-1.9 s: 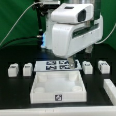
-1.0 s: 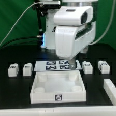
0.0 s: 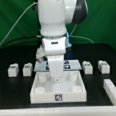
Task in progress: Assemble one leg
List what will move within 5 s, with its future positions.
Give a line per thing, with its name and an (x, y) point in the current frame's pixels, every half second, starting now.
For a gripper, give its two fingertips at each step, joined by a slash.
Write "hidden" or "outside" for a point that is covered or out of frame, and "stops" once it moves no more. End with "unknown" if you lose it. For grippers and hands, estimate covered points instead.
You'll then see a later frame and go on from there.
white square tabletop: (58, 86) (58, 86) (58, 87) (60, 88) (71, 92) (81, 95) (83, 96) stops
robot gripper: (57, 82)/(57, 71) (57, 79)/(57, 74) (57, 78)/(57, 75) (59, 78)/(59, 76) (68, 82)/(68, 79) (77, 85)/(77, 83) (79, 88)/(77, 81) (80, 91)/(76, 79) (81, 90)/(79, 77) (86, 80)/(91, 70) (92, 70)/(104, 63)

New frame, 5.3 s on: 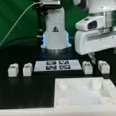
white table leg with tags: (104, 67) (104, 67) (104, 67) (104, 67) (104, 67) (104, 67) (105, 67) (102, 59) (99, 49) (97, 46) (96, 45)
robot gripper: (95, 64)/(111, 59) (96, 63)/(112, 60) (97, 62)/(114, 60) (96, 65)/(113, 64) (94, 69)/(111, 68) (96, 69)/(109, 69) (99, 69)/(108, 69) (97, 60)/(106, 59) (94, 49)/(104, 47) (91, 46)/(103, 43) (89, 44)/(102, 42)

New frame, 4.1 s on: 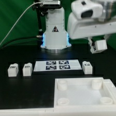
white table leg with tags: (98, 47) (97, 46) (96, 45) (95, 44) (102, 64) (107, 82) (107, 85) (107, 88) stops
robot gripper: (93, 47)/(104, 44) (91, 45)/(103, 43) (88, 43)/(102, 42) (86, 42)/(100, 40) (92, 62)/(107, 59) (97, 78)/(113, 75) (97, 82)/(113, 78) (98, 85)/(113, 82) (95, 86)/(115, 82) (92, 86)/(115, 80) (92, 80)/(115, 75)

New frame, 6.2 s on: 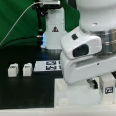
white table leg with tags: (107, 89) (108, 89) (105, 87) (107, 88) stops
robot gripper: (96, 88)/(115, 81) (100, 87)/(115, 84) (98, 81)/(111, 85) (102, 79)/(111, 87) (99, 79)/(115, 86) (94, 84)/(115, 80) (97, 83)/(114, 83) (99, 81)/(113, 86) (99, 82)/(113, 86) (96, 83)/(114, 85) (94, 85)/(115, 83)

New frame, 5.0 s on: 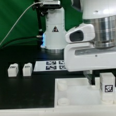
robot gripper: (94, 85)/(115, 83) (100, 84)/(115, 84) (99, 82)/(109, 88) (101, 79)/(113, 91) (98, 82)/(115, 88) (95, 86)/(115, 84) (101, 85)/(115, 86) (103, 83)/(109, 90) (100, 82)/(114, 92) (94, 85)/(115, 88) (96, 86)/(115, 85)

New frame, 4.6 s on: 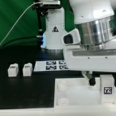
robot gripper: (93, 86)/(115, 87) (97, 86)/(115, 85) (102, 84)/(113, 88) (105, 83)/(108, 91) (100, 81)/(115, 92) (92, 86)/(115, 88) (96, 88)/(115, 87) (99, 86)/(112, 90) (101, 84)/(110, 92) (104, 81)/(110, 95) (101, 83)/(115, 92)

